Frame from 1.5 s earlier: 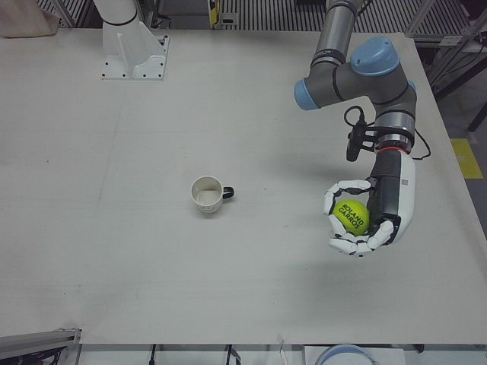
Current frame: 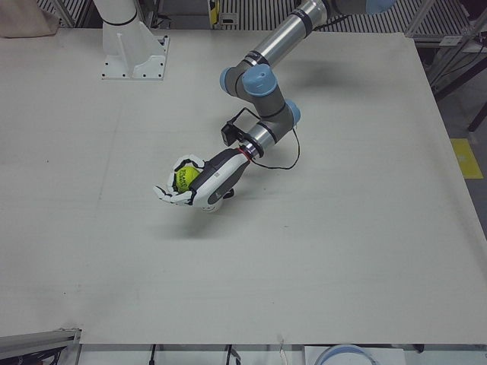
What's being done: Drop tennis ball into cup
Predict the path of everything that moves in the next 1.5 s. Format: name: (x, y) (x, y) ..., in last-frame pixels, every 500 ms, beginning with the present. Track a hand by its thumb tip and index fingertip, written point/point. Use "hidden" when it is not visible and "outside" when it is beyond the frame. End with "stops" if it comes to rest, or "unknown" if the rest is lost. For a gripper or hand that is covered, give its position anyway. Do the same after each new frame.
yellow tennis ball: (188, 179) (197, 187) (206, 194) (209, 197)
five-fingered robot hand: (174, 169)/(173, 173) (181, 172)/(173, 182) (188, 175)/(174, 191) (246, 192)/(234, 211)

